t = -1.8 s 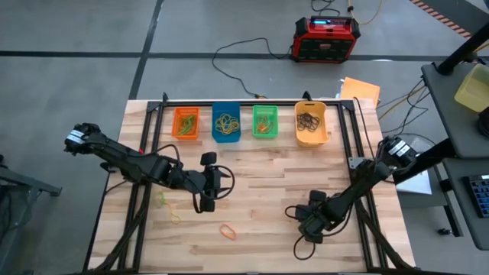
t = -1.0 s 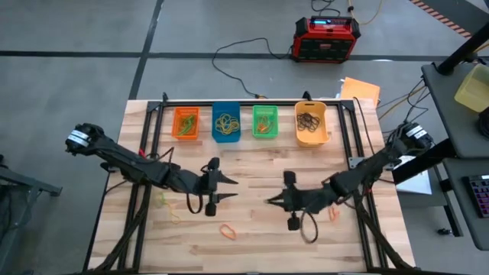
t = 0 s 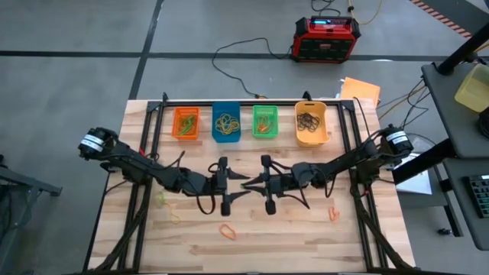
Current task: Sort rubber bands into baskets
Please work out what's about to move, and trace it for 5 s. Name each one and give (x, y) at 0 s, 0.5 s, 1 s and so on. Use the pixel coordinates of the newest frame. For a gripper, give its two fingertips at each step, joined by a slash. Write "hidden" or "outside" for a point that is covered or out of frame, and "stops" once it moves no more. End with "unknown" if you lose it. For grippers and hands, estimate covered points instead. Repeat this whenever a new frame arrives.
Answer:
green rubber band: (243, 186) hidden hidden (182, 131) (183, 130) hidden (187, 125) stops
robot's left gripper: (250, 180)/(251, 192) (250, 186)/(250, 186) (219, 143)/(219, 143) (186, 124)/(186, 124) (183, 119)/(185, 121) (198, 127)/(202, 131) (208, 145)/(212, 150) (209, 150)/(213, 156) (209, 149)/(213, 155) (211, 150)/(215, 156) (218, 165)/(221, 172)
robot's right gripper: (242, 186)/(242, 186) (243, 187)/(243, 182) (253, 175)/(254, 161) (252, 178)/(254, 164) (253, 179)/(255, 164) (273, 194)/(275, 181) (326, 208)/(332, 199) (329, 217)/(337, 208) (328, 216)/(335, 210) (328, 215)/(328, 215) (282, 191)/(282, 191)

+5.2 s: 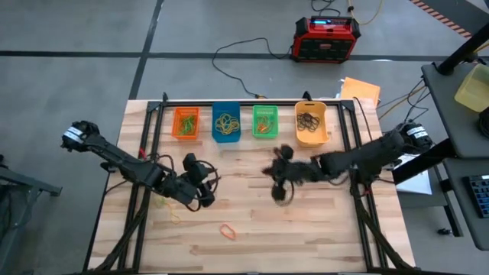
orange rubber band: (265, 173) hidden hidden hidden hidden (262, 121) stops
yellow rubber band: (172, 212) (172, 212) (172, 212) (172, 212) (172, 212) hidden hidden hidden hidden (222, 199) (222, 200)
robot's left gripper: (218, 171)/(221, 177) (217, 175)/(220, 181) (217, 174)/(220, 181) (217, 177)/(220, 184) (205, 203)/(208, 208) (173, 208)/(179, 209) (168, 210)/(172, 210) (172, 210)/(173, 210) (200, 204)/(200, 204) (216, 194)/(216, 194) (212, 191)/(212, 191)
robot's right gripper: (264, 172)/(264, 172) (257, 121)/(257, 121) (263, 113)/(264, 113) (261, 115)/(265, 111) (256, 135)/(259, 129) (254, 143)/(256, 136) (254, 142)/(256, 136) (254, 142)/(256, 136) (254, 143)/(256, 137) (248, 171)/(247, 163) (252, 180)/(250, 172)

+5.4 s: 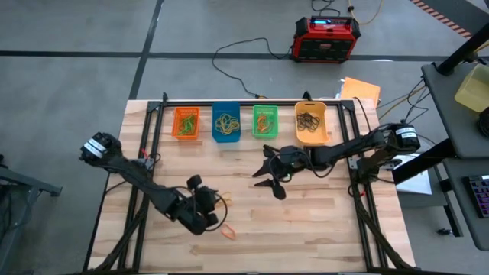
yellow rubber band: (222, 200) (222, 200) (222, 200) (222, 199) (222, 197) (222, 196) (225, 184) (231, 180) (238, 172) (239, 148) (231, 124)
robot's left gripper: (218, 192)/(220, 198) (218, 192)/(220, 199) (219, 195)/(221, 202) (223, 195)/(225, 204) (224, 201)/(224, 201) (228, 191)/(228, 191) (228, 181)/(228, 181) (233, 177)/(233, 177) (240, 169)/(240, 169) (239, 147)/(239, 147) (227, 111)/(227, 111)
robot's right gripper: (254, 184)/(253, 177) (257, 190)/(255, 183) (257, 192)/(256, 184) (257, 193)/(256, 186) (258, 193)/(256, 186) (250, 191)/(248, 183) (243, 185)/(242, 173) (239, 182)/(239, 169) (239, 176)/(239, 169) (243, 157)/(246, 146) (251, 150)/(257, 137)

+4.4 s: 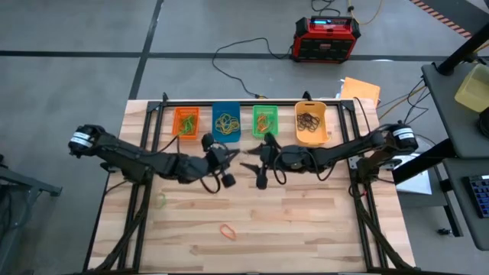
yellow rubber band: (241, 154) (231, 124) stops
orange rubber band: (228, 231) (228, 231) (228, 231) (228, 231) (228, 231) (228, 231) (228, 231) (228, 231) (228, 233) (240, 216) (252, 201)
robot's left gripper: (240, 151)/(240, 151) (231, 119)/(231, 119) (226, 110)/(226, 110) (231, 116)/(231, 116) (217, 112)/(223, 119) (226, 172)/(224, 182) (226, 204)/(224, 215) (227, 223)/(225, 233) (226, 227)/(226, 228) (239, 216)/(239, 216) (257, 188)/(257, 188)
robot's right gripper: (240, 163)/(242, 154) (250, 149)/(256, 136) (252, 151)/(257, 139) (253, 148)/(259, 136) (256, 142)/(261, 131) (257, 145)/(262, 134) (266, 159)/(269, 147) (274, 176)/(277, 164) (276, 183)/(277, 170) (272, 187)/(272, 174) (271, 190)/(270, 177)

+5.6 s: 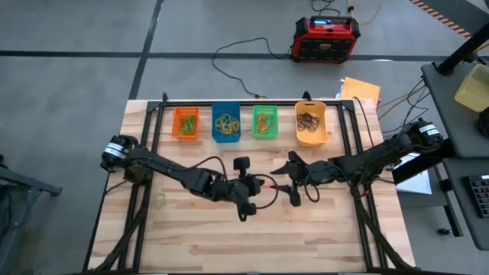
orange rubber band: (266, 185) (268, 183) (273, 169) (276, 125) (266, 122) stops
robot's left gripper: (264, 181)/(264, 181) (264, 178)/(264, 178) (257, 169)/(259, 179) (238, 165)/(240, 175) (197, 161)/(201, 171) (193, 164)/(196, 173) (184, 190)/(187, 198) (166, 193)/(171, 195) (158, 199)/(163, 201) (159, 201)/(164, 204) (164, 204)/(165, 205)
robot's right gripper: (271, 186)/(270, 174) (271, 181)/(271, 180) (272, 169)/(272, 169) (276, 118)/(276, 118) (269, 112)/(269, 112) (266, 114)/(269, 110) (272, 119)/(277, 112) (272, 129)/(277, 122) stops

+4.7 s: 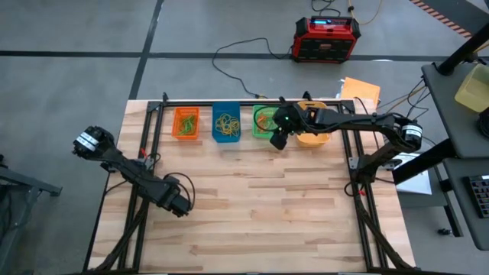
robot's left gripper: (160, 202)/(165, 205) (176, 202)/(176, 202) (204, 159)/(204, 159) (203, 121)/(203, 121) (194, 115)/(194, 115) (189, 115)/(192, 116) (200, 128)/(204, 131) (192, 146)/(194, 152) (184, 148)/(185, 150) (192, 153)/(192, 154) (193, 153)/(193, 155)
robot's right gripper: (273, 131)/(277, 124) (272, 134)/(277, 127) (277, 158)/(279, 150) (279, 167)/(281, 159) (278, 169)/(280, 160) (278, 169)/(280, 160) (278, 172)/(279, 163) (288, 170)/(286, 160) (307, 164)/(305, 154) (314, 173)/(311, 162) (312, 174)/(309, 165)

